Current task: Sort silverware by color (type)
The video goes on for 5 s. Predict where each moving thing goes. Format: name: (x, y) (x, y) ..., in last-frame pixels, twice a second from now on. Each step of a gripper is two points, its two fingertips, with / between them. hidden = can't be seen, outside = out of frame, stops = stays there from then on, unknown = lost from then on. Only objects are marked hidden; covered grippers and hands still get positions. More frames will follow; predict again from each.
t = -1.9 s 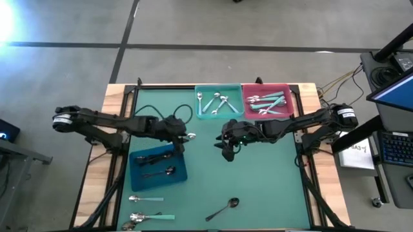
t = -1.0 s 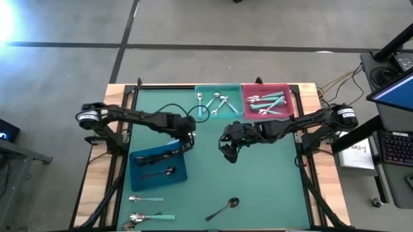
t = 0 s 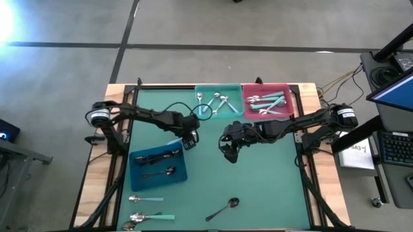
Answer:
small spoon with light blue handle: (182, 139) (191, 133) (200, 128) (208, 123) (211, 125) (213, 126) (213, 125) (212, 125) (212, 123) (213, 114) (220, 101)
robot's left gripper: (188, 133)/(190, 137) (192, 134)/(192, 134) (204, 121)/(204, 121) (210, 126)/(210, 126) (214, 125)/(214, 125) (215, 126)/(215, 126) (214, 124)/(214, 124) (214, 123)/(214, 123) (214, 123)/(214, 123) (213, 121)/(213, 121) (210, 107)/(210, 107)
robot's right gripper: (219, 148)/(221, 141) (221, 148)/(223, 142) (211, 144)/(213, 138) (202, 136)/(203, 129) (201, 135)/(202, 129) (201, 132)/(201, 132) (206, 131)/(206, 131) (208, 130)/(208, 130) (208, 131)/(208, 130) (209, 125)/(209, 125) (218, 98)/(218, 98)

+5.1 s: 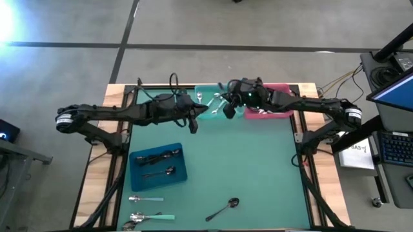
small spoon with light blue handle: (223, 99) (222, 104) (221, 107) stops
robot's left gripper: (208, 107)/(208, 107) (185, 110)/(185, 110) (177, 115)/(177, 115) (175, 126)/(175, 126) (162, 168)/(163, 172) (141, 199)/(141, 205) (148, 203)/(147, 209) (155, 196)/(156, 202) (155, 194)/(156, 200) (155, 199)/(155, 205) (153, 205)/(152, 211)
robot's right gripper: (221, 95)/(221, 95) (223, 96)/(223, 96) (220, 96)/(222, 94) (217, 123)/(218, 119) (217, 144)/(217, 141) (217, 156)/(218, 152) stops

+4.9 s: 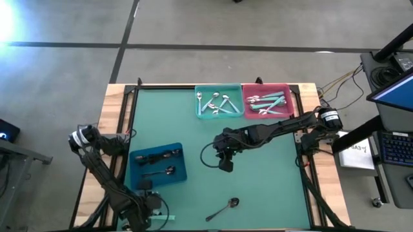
small spoon with light blue handle: hidden hidden hidden (146, 202) (152, 199) (161, 195) (172, 171) (166, 143) (169, 135) (175, 132) (181, 129)
robot's left gripper: (154, 201)/(154, 207) (152, 205)/(151, 211) (151, 203)/(150, 209) (150, 204)/(150, 205) (153, 197)/(153, 198) (171, 189)/(171, 190) (179, 168)/(179, 169) (167, 139)/(168, 140) (160, 125)/(161, 125) (175, 132)/(175, 133) (184, 125)/(184, 125)
robot's right gripper: (216, 156)/(217, 152) (216, 155)/(216, 152) (216, 155)/(216, 152) (216, 155)/(216, 152) (215, 155)/(216, 152) (215, 155)/(216, 152) (207, 154)/(207, 151) (200, 144)/(201, 140) (202, 122)/(204, 117) (201, 125)/(203, 120) (193, 128)/(193, 123)

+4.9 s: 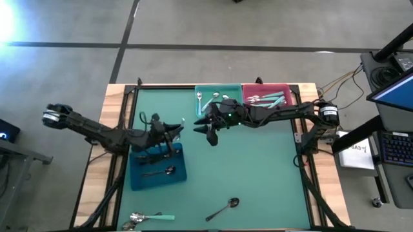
small spoon with light blue handle: (180, 129) (187, 128) (194, 127) (196, 122) (197, 117) (215, 102) (216, 105) (214, 107) stops
robot's left gripper: (182, 126)/(183, 127) (191, 126)/(192, 127) (197, 126)/(197, 127) (197, 125)/(197, 126) (195, 121)/(196, 123) (195, 117)/(197, 121) (194, 116)/(196, 120) (183, 143)/(183, 147) (160, 180)/(160, 183) (150, 200)/(150, 204) (157, 209)/(156, 214)
robot's right gripper: (194, 129)/(195, 124) (190, 124)/(190, 119) (190, 123)/(190, 120) (190, 122)/(190, 121) (191, 113)/(192, 111) (208, 90)/(209, 89) (217, 90)/(218, 89) (219, 95)/(223, 91) (208, 96)/(210, 92) (207, 114)/(210, 109) (208, 115)/(210, 111)

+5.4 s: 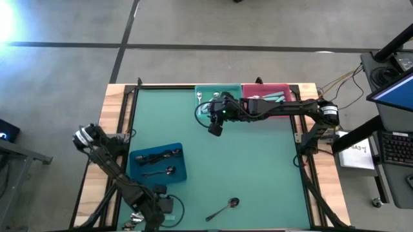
large spoon with mint green handle: (152, 217) (152, 217) (154, 217) (156, 209) (165, 186) (173, 159) (189, 130) (200, 109) (195, 107) (190, 106) (189, 107)
robot's left gripper: (164, 212)/(163, 216) (166, 214)/(165, 219) (167, 214)/(167, 217) (167, 211)/(166, 214) (181, 190)/(181, 193) (177, 147)/(179, 149) (191, 125)/(192, 128) (203, 101)/(204, 103) (194, 100)/(195, 102) (190, 99)/(191, 101) (190, 99)/(191, 101)
robot's right gripper: (208, 116)/(210, 111) (208, 115)/(210, 111) (208, 115)/(210, 110) (208, 115)/(210, 110) (208, 115)/(210, 110) (206, 115)/(209, 111) (209, 121)/(211, 116) (215, 123)/(216, 119) (204, 118)/(205, 115) (195, 112)/(196, 110) (194, 113)/(196, 109)

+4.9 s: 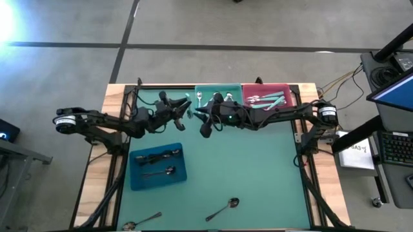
large spoon with mint green handle: (189, 106) (191, 109) (196, 110) (211, 108) (231, 104) (251, 100) (262, 98) (263, 99) (261, 100) stops
robot's left gripper: (189, 99)/(191, 100) (192, 102)/(192, 104) (199, 105)/(200, 107) (199, 104)/(200, 106) (198, 102)/(199, 105) (194, 102)/(195, 105) (192, 110)/(193, 112) (178, 144)/(179, 146) (166, 165)/(166, 167) (150, 186)/(150, 189) (146, 203)/(146, 206)
robot's right gripper: (194, 112)/(196, 109) (192, 112)/(195, 105) (192, 110)/(195, 104) (194, 107)/(195, 106) (198, 100)/(198, 99) (238, 91)/(238, 90) (264, 95)/(265, 94) (262, 96)/(263, 95) (265, 97)/(266, 96) (266, 102)/(267, 100) (258, 110)/(260, 108)

